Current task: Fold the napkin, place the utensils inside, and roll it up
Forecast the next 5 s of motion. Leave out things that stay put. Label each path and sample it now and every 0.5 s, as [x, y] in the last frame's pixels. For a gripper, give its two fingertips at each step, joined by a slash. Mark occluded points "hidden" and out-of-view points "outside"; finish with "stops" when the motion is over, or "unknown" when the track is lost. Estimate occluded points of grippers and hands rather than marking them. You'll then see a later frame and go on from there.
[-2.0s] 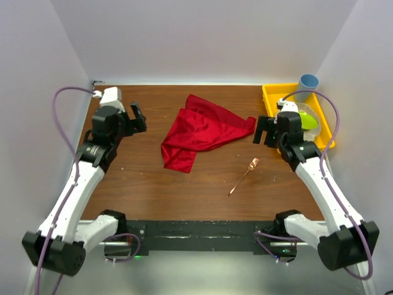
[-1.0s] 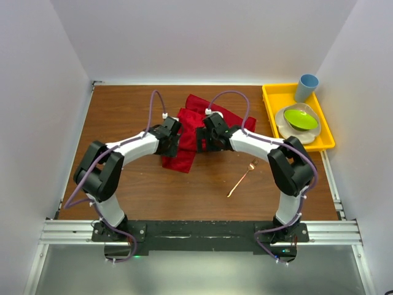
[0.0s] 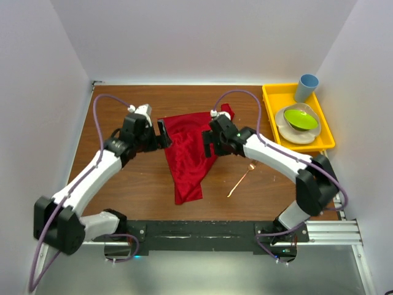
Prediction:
robot's left gripper: [153, 146]/[172, 143] [156, 143]/[172, 143] [162, 143]/[169, 143] [166, 143]/[166, 143] [159, 129]/[168, 129] [164, 134]/[174, 136] [169, 143]/[175, 145] [164, 151]/[169, 151] [159, 149]/[170, 150] [163, 147]/[168, 148] [162, 152]/[162, 152]
robot's right gripper: [207, 154]/[227, 151] [202, 189]/[214, 185] [195, 197]/[206, 193] [201, 192]/[201, 192] [202, 190]/[203, 189] [198, 191]/[203, 189] [194, 193]/[203, 190] [195, 196]/[208, 191] stops

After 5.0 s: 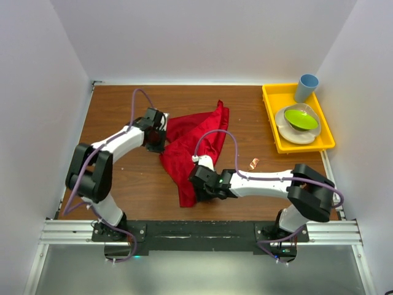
red cloth napkin: [193, 148] [186, 149] [174, 149] [165, 146] [165, 147] [165, 148] [163, 148] [172, 99] [177, 102] [176, 141] [177, 168]
robot's left gripper: [163, 152]/[163, 152] [151, 140]/[151, 140] [132, 136]/[132, 136] [119, 145]/[119, 145] [128, 155]/[128, 155] [131, 156]/[131, 156] [130, 154]/[130, 154] [116, 58]/[116, 58] [108, 79]/[108, 79] [115, 164]/[117, 163] [97, 164]/[111, 151]
robot's right gripper: [198, 196]/[209, 192] [202, 194]/[206, 193] [203, 190]/[203, 190] [210, 178]/[224, 175] [206, 183]/[221, 181] [204, 180]/[221, 183] [205, 180]/[205, 180] [224, 58]/[224, 58] [229, 120]/[229, 120] [220, 189]/[220, 189] [203, 203]/[211, 202]

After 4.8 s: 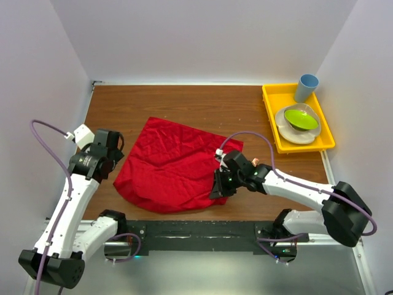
red cloth napkin: [176, 167] [178, 170] [177, 167] [175, 160] [179, 140] [181, 139] [180, 139] stops
robot's left gripper: [99, 168]/[113, 156] [139, 140]/[141, 139] [153, 146]/[153, 146] [149, 136]/[149, 136] [144, 126]/[149, 124] [147, 144]/[148, 144] [145, 148]/[146, 148] [138, 162]/[139, 162] [136, 135]/[137, 134] [145, 136]/[145, 136] [146, 137]/[146, 137]
robot's right gripper: [209, 197]/[211, 197] [203, 174]/[222, 170] [207, 160]/[223, 158] [199, 146]/[214, 145] [203, 125]/[220, 122] [197, 147]/[205, 145] [199, 154]/[205, 154] [200, 150]/[206, 151] [181, 158]/[197, 153] [164, 165]/[175, 161] [159, 170]/[166, 168]

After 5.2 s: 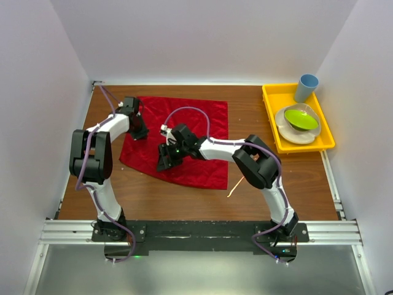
robot's left gripper: [146, 138]/[146, 138] [146, 140]/[146, 140] [131, 140]/[137, 138] [127, 148]/[133, 147] [127, 150]/[134, 149] [130, 150]/[131, 150] [126, 153]/[126, 153] [107, 176]/[115, 169] [129, 146]/[137, 142] [131, 141]/[139, 137] [110, 142]/[125, 133]
robot's right gripper: [156, 171]/[163, 169] [150, 173]/[155, 172] [150, 174]/[155, 172] [154, 168]/[159, 168] [155, 168]/[160, 167] [155, 167]/[160, 167] [156, 167]/[160, 167] [155, 168]/[162, 168] [175, 153]/[186, 149] [209, 160]/[215, 159] [201, 166]/[214, 160]

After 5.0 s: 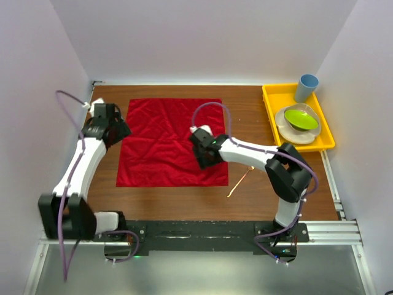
red cloth napkin: [174, 143] [174, 143] [174, 143] [174, 143] [174, 143] [174, 143] [174, 143] [173, 144] [169, 146] [163, 150] [175, 143]
robot's left gripper: [112, 141]/[127, 133] [111, 183]/[120, 174] [115, 188]/[120, 180] [114, 190]/[118, 183] [115, 184]/[117, 182] [114, 182]/[117, 178] [114, 192]/[122, 183] [114, 191]/[119, 185] [112, 185]/[112, 185] [98, 174]/[98, 174] [149, 133]/[149, 133]
robot's right gripper: [205, 165]/[217, 160] [188, 165]/[202, 158] [194, 171]/[208, 164] [196, 171]/[211, 163] [197, 171]/[211, 164] [199, 171]/[214, 163] [198, 171]/[213, 163] [198, 170]/[212, 163] [198, 171]/[212, 163] [197, 173]/[211, 165] [216, 154]/[232, 149]

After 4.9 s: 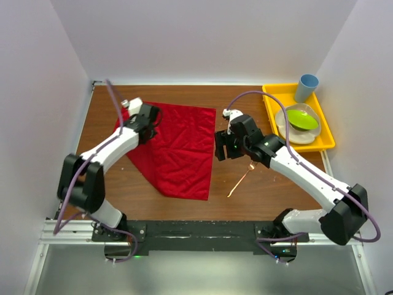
red cloth napkin: [174, 144] [179, 139] [181, 137] [182, 137] [183, 136] stops
robot's left gripper: [145, 135]/[145, 135] [188, 113]/[188, 113] [197, 111]/[197, 111] [201, 109]/[201, 109] [206, 110]/[206, 110] [208, 111]/[208, 111] [209, 110]/[209, 110] [208, 110]/[211, 111] [180, 89]/[187, 90] [146, 101]/[146, 101] [137, 100]/[137, 100]
robot's right gripper: [216, 154]/[231, 149] [223, 149]/[240, 145] [224, 148]/[241, 144] [225, 148]/[242, 144] [225, 148]/[242, 144] [226, 148]/[243, 145] [226, 149]/[242, 145] [225, 149]/[242, 145] [207, 155]/[221, 152] [190, 169]/[196, 167] [192, 170]/[197, 169]

